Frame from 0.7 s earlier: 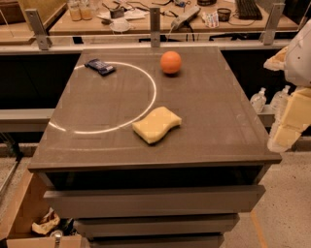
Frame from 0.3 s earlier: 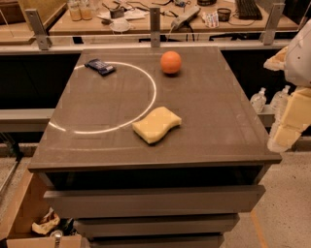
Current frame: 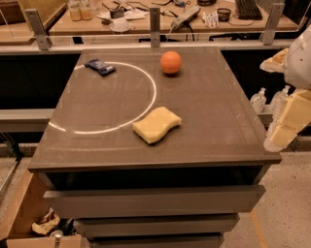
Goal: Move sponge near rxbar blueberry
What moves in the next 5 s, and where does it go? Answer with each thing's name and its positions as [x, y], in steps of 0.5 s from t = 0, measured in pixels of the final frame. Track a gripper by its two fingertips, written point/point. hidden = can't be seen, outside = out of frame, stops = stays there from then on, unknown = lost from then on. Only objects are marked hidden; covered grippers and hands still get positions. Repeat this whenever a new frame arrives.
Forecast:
yellow sponge: [156, 124] [156, 124] [156, 124] [156, 124] [156, 124] [156, 124] [155, 123] [153, 122] [151, 118] [143, 104] [136, 91]
robot gripper: [261, 66]/[269, 148] [235, 75]/[244, 148] [219, 80]/[228, 147] [205, 82]/[215, 146] [187, 85]/[198, 146] [169, 88]/[182, 145] [154, 98]/[166, 141] [145, 107]/[155, 137] [143, 105]/[152, 132] [137, 91]/[143, 116] [131, 77]/[134, 103]

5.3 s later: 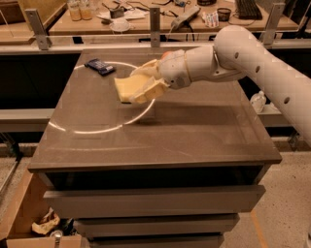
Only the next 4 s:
yellow sponge: [135, 88] [138, 89] [141, 84] [142, 74] [144, 62] [137, 61] [130, 59] [124, 60] [124, 63]
orange fruit: [171, 62] [171, 62] [171, 62] [171, 62] hidden hidden [173, 55] [173, 53] hidden
robot gripper: [131, 75]/[133, 100] [135, 76]/[133, 101] [139, 71]/[134, 96] [142, 62]/[134, 84] [145, 52]/[137, 72] [138, 51]/[129, 70] [131, 49]/[121, 67] [133, 40]/[117, 69] [145, 28]/[118, 73]

